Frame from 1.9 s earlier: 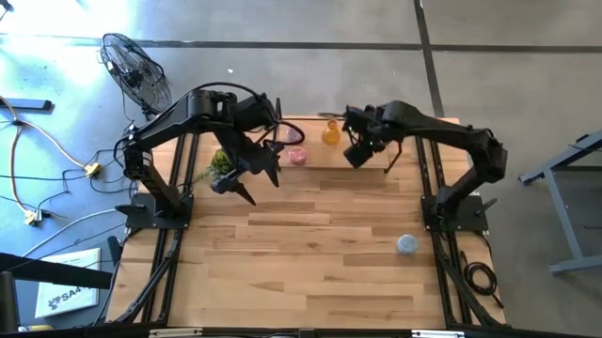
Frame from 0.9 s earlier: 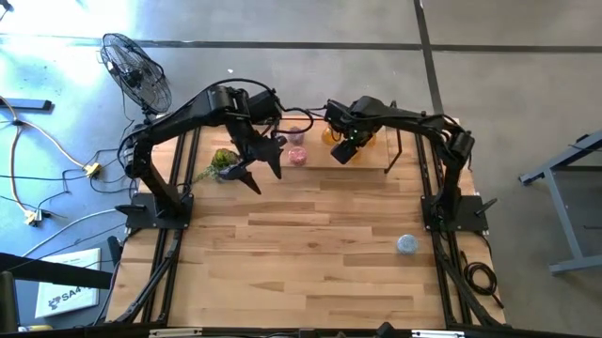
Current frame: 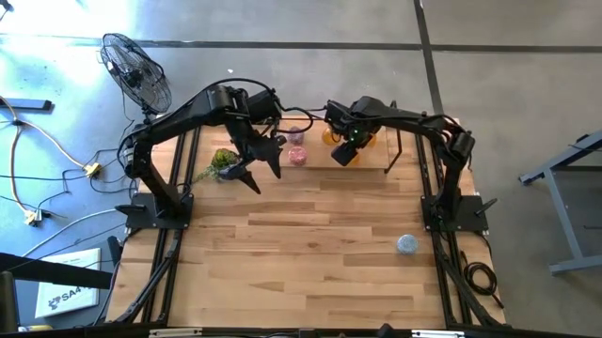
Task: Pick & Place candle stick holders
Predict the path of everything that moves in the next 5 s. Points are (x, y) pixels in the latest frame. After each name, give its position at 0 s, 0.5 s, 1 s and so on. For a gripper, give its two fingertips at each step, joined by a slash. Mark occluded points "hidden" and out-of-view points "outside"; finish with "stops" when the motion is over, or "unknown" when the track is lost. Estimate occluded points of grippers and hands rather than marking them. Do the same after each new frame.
robot's right gripper: (351, 154)/(357, 148) (354, 153)/(360, 146) (355, 152)/(361, 145) (355, 150)/(362, 143) (352, 152)/(360, 142) (344, 146)/(351, 134) (310, 134)/(318, 122) (310, 134)/(318, 124) (313, 135)/(321, 126) (320, 137)/(329, 128) (330, 136)/(339, 127)

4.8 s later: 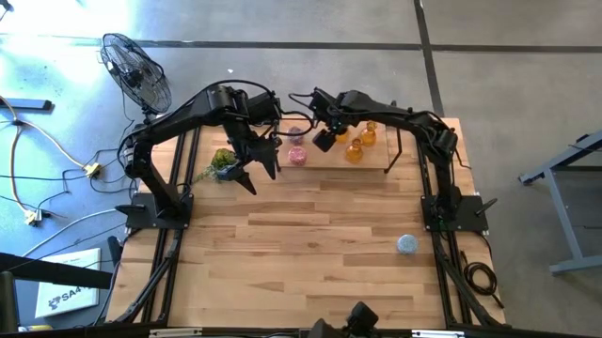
robot's left gripper: (273, 179)/(256, 194) (273, 180)/(256, 194) (273, 180)/(256, 194) (275, 181)/(256, 195) (277, 189)/(257, 201) (274, 200)/(257, 210) (278, 198)/(260, 209) (277, 196)/(262, 208) (274, 184)/(265, 200) (297, 164)/(289, 183) (319, 149)/(312, 170)
robot's right gripper: (327, 137)/(336, 128) (330, 138)/(339, 128) (331, 151)/(338, 138) (370, 186)/(383, 176) (403, 227)/(418, 220) (407, 250)/(422, 245) (405, 247)/(419, 241) (394, 248)/(408, 241) (389, 245)/(402, 238) (387, 247)/(401, 241) (379, 252)/(400, 241)

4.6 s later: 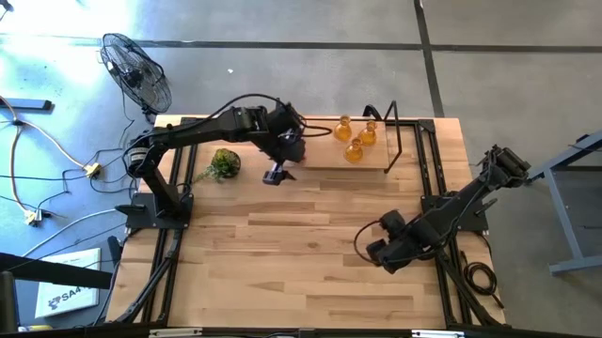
robot's left gripper: (303, 160)/(295, 180) (321, 147)/(314, 169) (322, 147)/(315, 169) (324, 155)/(320, 175) (289, 176)/(285, 193) (287, 174)/(284, 191) (300, 168)/(296, 186) (311, 161)/(309, 180) stops
robot's right gripper: (383, 248)/(396, 241) (381, 252)/(402, 242) (392, 252)/(414, 244) (391, 252)/(413, 243) (397, 249)/(420, 241) (396, 253)/(417, 245) (394, 253)/(415, 246) (386, 245)/(406, 237) (382, 239)/(401, 231) stops

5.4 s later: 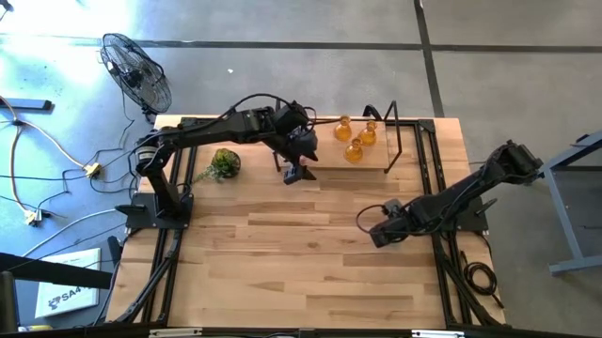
robot's left gripper: (317, 160)/(315, 178) (307, 177)/(291, 193) (262, 204)/(234, 215) (307, 175)/(295, 198) (309, 175)/(299, 198) (310, 166)/(304, 190) (320, 161)/(318, 184) (328, 177)/(322, 200) (342, 184)/(335, 207) (345, 185)/(338, 208) (347, 186)/(340, 209)
robot's right gripper: (382, 238)/(396, 231) (369, 228)/(381, 218) (352, 211)/(361, 196) (347, 207)/(355, 190) stops

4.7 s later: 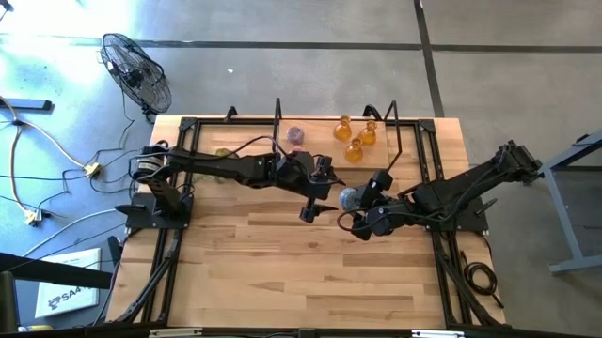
robot's left gripper: (345, 185)/(338, 208) (349, 189)/(342, 211) (352, 190)/(345, 213) (350, 194)/(343, 216) (354, 195)/(345, 217) (356, 194)/(349, 216) (360, 193)/(352, 215) (358, 195)/(352, 212) (359, 199)/(353, 216) stops

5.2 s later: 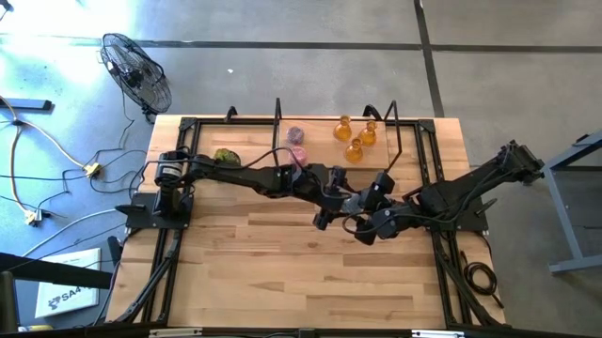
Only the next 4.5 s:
blue glass candle holder: (352, 202) (353, 202) (354, 202) (355, 203) (356, 204) (356, 203) (360, 203) (362, 203) (349, 177) (328, 125)
robot's left gripper: (361, 200)/(353, 220) (361, 201)/(354, 223) (362, 201)/(356, 222) (365, 203)/(360, 223) (365, 203)/(360, 223) (365, 204)/(360, 224) (371, 198)/(367, 219) (373, 200)/(368, 221) (363, 175)/(360, 199) (333, 103)/(340, 123)
robot's right gripper: (345, 209)/(352, 191) (345, 208)/(352, 190) (344, 207)/(352, 190) (346, 210)/(354, 192) (345, 211)/(353, 192) (341, 212)/(348, 189) (340, 203)/(349, 179) (345, 206)/(354, 179) (374, 220)/(388, 193) (389, 234)/(403, 206)

